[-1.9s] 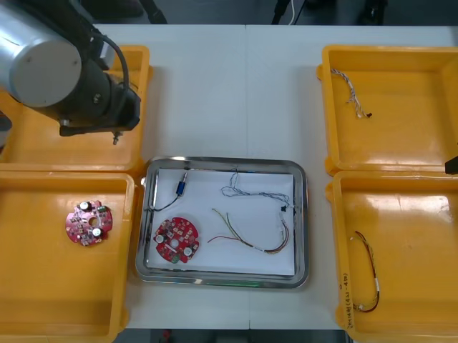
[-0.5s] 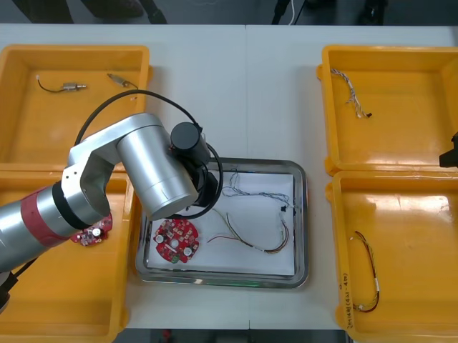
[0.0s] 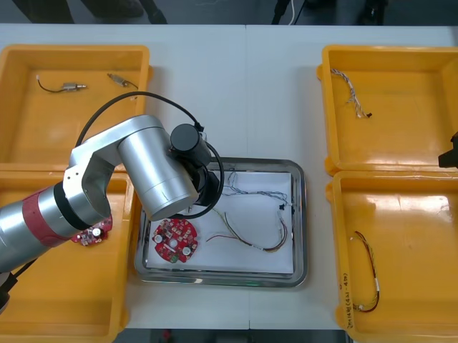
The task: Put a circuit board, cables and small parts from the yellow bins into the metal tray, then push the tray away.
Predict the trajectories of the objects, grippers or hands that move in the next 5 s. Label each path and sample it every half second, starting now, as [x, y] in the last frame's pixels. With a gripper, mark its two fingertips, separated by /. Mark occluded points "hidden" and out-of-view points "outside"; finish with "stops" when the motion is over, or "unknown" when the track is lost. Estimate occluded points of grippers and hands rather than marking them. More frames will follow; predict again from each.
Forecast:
left gripper: [199, 199]/[183, 192] [200, 193]/[182, 185] [178, 155]/[175, 142] [132, 134]/[133, 104] [80, 117]/[74, 83] [52, 137]/[41, 104] [41, 154]/[31, 124] [37, 167]/[28, 140] [38, 171]/[29, 146] stops
right gripper: [439, 162]/[452, 139] [439, 162]/[452, 139] [433, 165]/[447, 142] [419, 165]/[436, 141] [357, 159]/[364, 137] [288, 180]/[292, 160] [259, 211]/[262, 190] [240, 243]/[243, 221] [229, 262]/[232, 240] [227, 274]/[230, 252] [222, 288]/[225, 265]

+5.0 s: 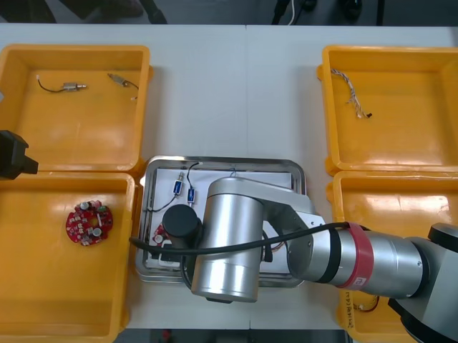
small blue solenoid with black wire: [191, 190] [191, 190] [191, 190] [191, 190] [191, 189] [193, 185] [193, 177] [195, 165] [198, 146] [199, 130] [201, 114]
metal tray with white liner: [221, 222] [221, 222] [221, 222] [221, 222] [221, 221] [223, 216] [224, 207] [225, 192] [228, 172] [228, 155] [229, 137]
small blue solenoid with black wire: [172, 192] [172, 192] [172, 192] [172, 192] [173, 192] [174, 187] [175, 180] [177, 169] [180, 150] [182, 135] [183, 118]
round red circuit board: [175, 240] [175, 240] [175, 240] [175, 240] [176, 239] [177, 234] [178, 226] [181, 213] [185, 194] [187, 176] [188, 158]
grey twisted cable: [253, 191] [253, 191] [253, 191] [253, 191] [253, 190] [254, 186] [254, 177] [255, 164] [257, 146] [258, 131] [258, 115]
multicoloured wire harness: [253, 235] [253, 235] [253, 235] [253, 235] [253, 235] [253, 230] [254, 221] [255, 207] [258, 187] [258, 170] [258, 152]
right gripper: [222, 288]/[225, 265] [225, 294]/[226, 271] [226, 294]/[227, 272] [226, 292]/[227, 274] [226, 286]/[227, 279] [227, 279]/[228, 274] [233, 269]/[233, 264] [238, 253]/[238, 248] [241, 231]/[241, 226] [242, 211]/[242, 206] [240, 190]/[240, 185]

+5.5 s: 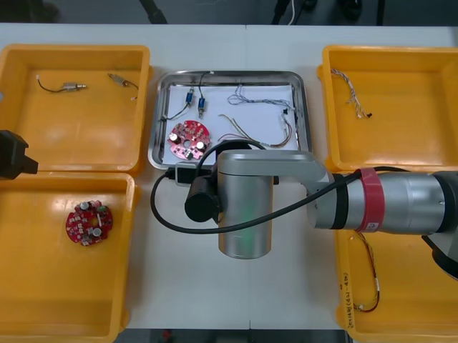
small blue solenoid with black wire: [202, 98] [202, 84] [204, 72] [202, 64] stops
metal tray with white liner: [230, 119] [230, 105] [230, 91] [228, 84] stops
small blue solenoid with black wire: [185, 102] [185, 89] [187, 76] [185, 69] stops
round red circuit board: [190, 140] [190, 126] [191, 111] [189, 103] stops
grey twisted cable: [258, 99] [258, 87] [259, 75] [256, 67] [255, 64] [255, 64] [255, 64] hidden [255, 64] stops
multicoloured wire harness: [258, 134] [258, 119] [258, 106] [255, 98] [255, 96] [255, 96] [255, 96] hidden hidden [255, 96] [255, 96]
right gripper: [238, 169]/[238, 164] [238, 152]/[238, 146] [238, 137]/[238, 132] [237, 129]/[237, 124] [238, 132]/[237, 119] [238, 135]/[238, 117] [238, 142]/[240, 120] [242, 159]/[245, 136] [271, 164]/[271, 140] [331, 137]/[331, 110] [384, 134]/[396, 104]

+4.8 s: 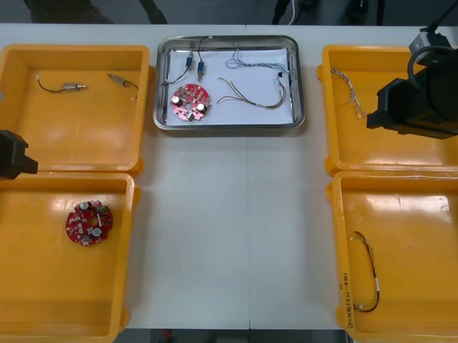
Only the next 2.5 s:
right gripper: [367, 124]/[378, 94] [408, 149]/[422, 120] [438, 168]/[452, 140] [447, 170]/[457, 144] [448, 165]/[457, 140] [448, 165]/[457, 140]

